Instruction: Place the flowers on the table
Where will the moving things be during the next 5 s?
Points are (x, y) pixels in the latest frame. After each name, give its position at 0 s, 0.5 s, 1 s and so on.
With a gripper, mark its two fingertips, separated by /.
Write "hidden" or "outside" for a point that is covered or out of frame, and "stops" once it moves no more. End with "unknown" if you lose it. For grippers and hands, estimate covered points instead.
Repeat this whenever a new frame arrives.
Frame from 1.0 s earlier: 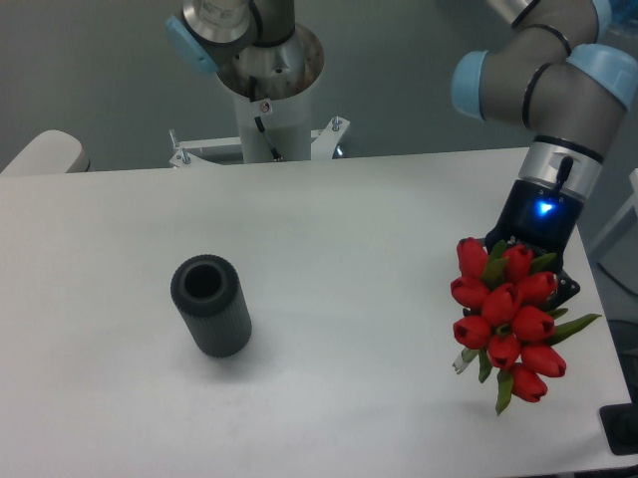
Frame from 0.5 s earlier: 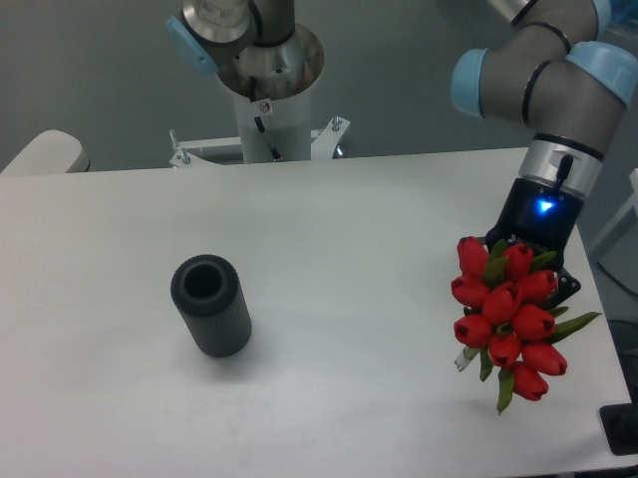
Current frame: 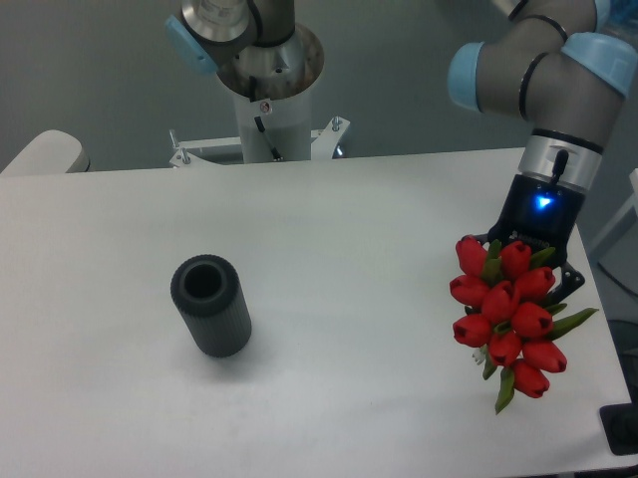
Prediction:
red tulip bouquet: (508, 315) (506, 316) (475, 320) (439, 312) (410, 300) (389, 304) (380, 320) stops
gripper: (503, 339)/(478, 329) (515, 332)/(490, 323) (499, 322)/(477, 314) (474, 310)/(455, 301) (433, 294)/(418, 284) (413, 297)/(398, 286) (404, 308)/(387, 293) (425, 321)/(385, 289) (465, 334)/(418, 299) (522, 311)/(469, 270) (569, 281)/(521, 237)

